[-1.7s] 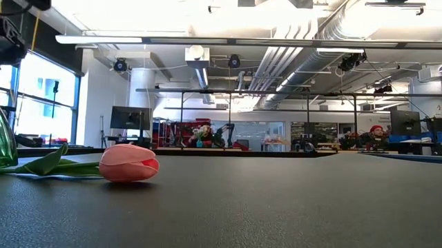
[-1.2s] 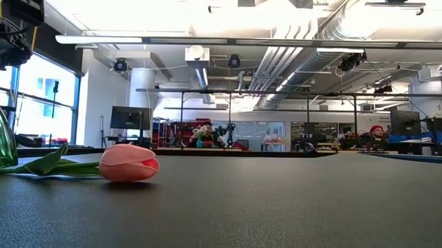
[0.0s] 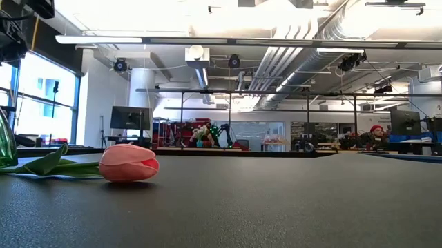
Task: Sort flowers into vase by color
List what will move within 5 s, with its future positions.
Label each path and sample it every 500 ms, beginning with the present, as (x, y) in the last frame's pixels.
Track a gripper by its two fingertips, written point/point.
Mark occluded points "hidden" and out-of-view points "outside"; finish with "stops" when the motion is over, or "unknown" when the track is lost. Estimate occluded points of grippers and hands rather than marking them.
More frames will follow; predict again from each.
green glass vase: (3, 138) (3, 138) (3, 138) (3, 138) (3, 138) (3, 138) (3, 138) (3, 138) (3, 138) (6, 136) (14, 131)

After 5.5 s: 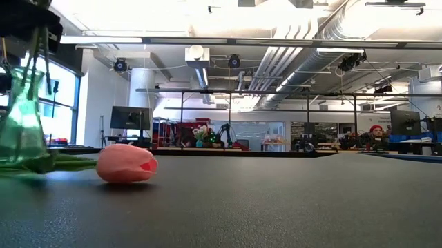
bunch of small pink flowers: (35, 34) (42, 37) (50, 40) (56, 43) (51, 44) (49, 45) (47, 45) (45, 45) (42, 37) (48, 40) (56, 45)
bunch of red flowers: (45, 38) (43, 40) (40, 43) (38, 45) (38, 46) (40, 47) (41, 45) (35, 39) (40, 27) (44, 29) (45, 35)
right gripper: outside outside outside outside outside (52, 14)/(68, 37) (46, 8)/(59, 21) (47, 5)/(55, 10) outside outside (80, 0)/(86, 9)

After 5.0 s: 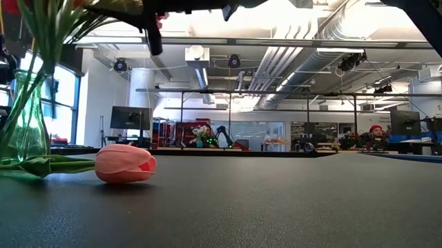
green glass vase: (24, 127) (24, 127) (24, 127) (24, 127) (25, 127) (29, 129) (38, 137) (42, 140) (46, 143) stops
bunch of small pink flowers: (55, 45) (62, 44) (63, 45) (64, 45) (63, 45) (62, 61) (65, 102) (72, 115) (79, 129) (84, 138) (84, 138)
bunch of red flowers: (47, 34) (13, 38) (6, 90) (2, 127) (1, 125) (2, 129) (2, 138) (5, 142) (7, 145) stops
right gripper: (77, 0)/(84, 8) (112, 0)/(117, 30) (120, 0)/(127, 30) (132, 16)/(143, 44) (148, 47)/(166, 73) outside outside outside outside (152, 88)/(162, 102) (175, 83)/(182, 98)

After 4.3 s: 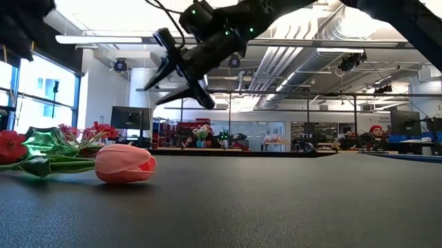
green glass vase: (49, 145) (49, 145) (49, 145) (49, 145) (49, 145) (55, 145) (86, 137) (106, 113) (107, 92) (100, 79) (81, 98)
bunch of small pink flowers: (84, 138) (84, 138) (84, 138) (84, 138) (84, 139) (98, 139) (126, 122) (143, 79) (142, 43) (134, 19) (113, 28)
left gripper: outside outside outside (75, 133)/(97, 133) (64, 143)/(91, 149) (75, 150)/(93, 158) (103, 127)/(123, 133) (120, 95)/(135, 95) (116, 66)/(132, 59) (108, 47)/(124, 35) (93, 55)/(108, 54)
right gripper: (144, 90)/(155, 104) (167, 85)/(175, 99) (190, 80)/(195, 95) (211, 79)/(215, 92) (216, 81)/(220, 94) (221, 84)/(224, 96) (221, 85)/(224, 97) (217, 78)/(224, 88) (214, 71)/(224, 80) (212, 65)/(224, 73) outside

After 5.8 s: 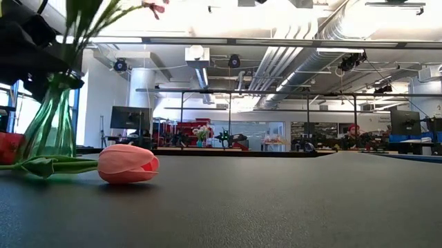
pink tulip: (91, 165) (91, 165) (91, 165) (91, 165) (91, 165) (98, 158) (114, 140) (128, 125) hidden hidden hidden
bunch of small pink flowers: (79, 43) (76, 43) (73, 43) stops

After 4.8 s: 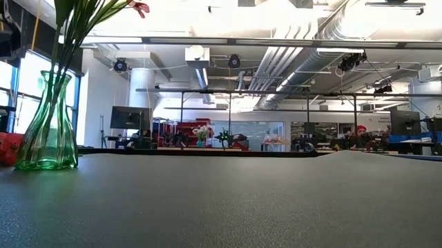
pink tulip: hidden hidden hidden (70, 28) (69, 32) (68, 36) (68, 38) (68, 38) (66, 41) stops

